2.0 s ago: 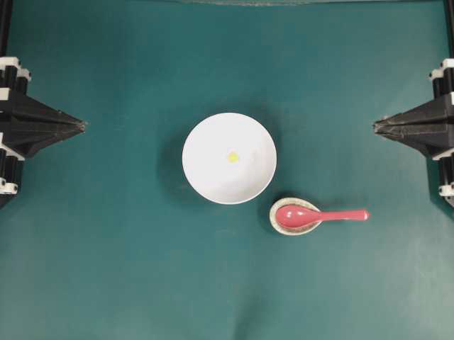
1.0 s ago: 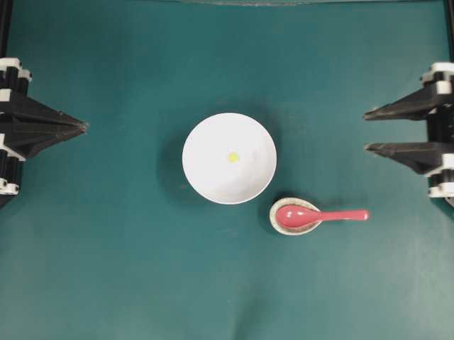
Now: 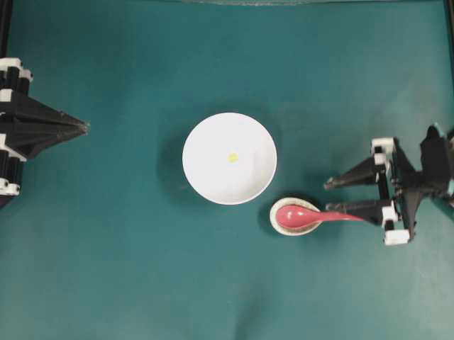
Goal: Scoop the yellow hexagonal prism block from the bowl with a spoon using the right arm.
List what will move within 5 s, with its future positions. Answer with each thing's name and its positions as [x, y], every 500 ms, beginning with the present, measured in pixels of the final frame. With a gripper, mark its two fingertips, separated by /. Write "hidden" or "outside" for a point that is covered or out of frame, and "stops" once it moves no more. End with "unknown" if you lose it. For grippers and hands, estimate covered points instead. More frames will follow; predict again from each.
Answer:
robot's right gripper: [335, 217]/[330, 178] [335, 233]/[331, 195] [334, 234]/[331, 197] [334, 231]/[331, 199] [331, 229]/[329, 205] [336, 226]/[334, 202] [338, 230]/[336, 198] [336, 232]/[333, 199] [334, 226]/[332, 200] [334, 225]/[332, 201] [339, 233]/[335, 207]

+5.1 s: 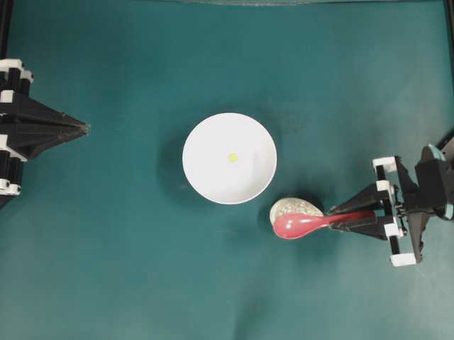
red spoon: [319, 222] [301, 195] [284, 168] [268, 148] [266, 151] [267, 154] [257, 156] [240, 152] [229, 147] [222, 143] [219, 135]
yellow hexagonal block: [233, 157] [233, 157] [233, 157] [233, 157] [233, 157] [234, 157] [226, 157] [211, 155] [200, 151] [193, 147] [186, 139]
robot's right gripper: [338, 234]/[334, 208] [314, 207]/[312, 181] [290, 160]/[293, 137] [277, 154]/[281, 132] [277, 153]/[281, 130] [278, 156]/[282, 134] [265, 160]/[269, 137] [245, 156]/[249, 133] [233, 151]/[237, 129] [227, 148]/[232, 125] [227, 144]/[231, 120]

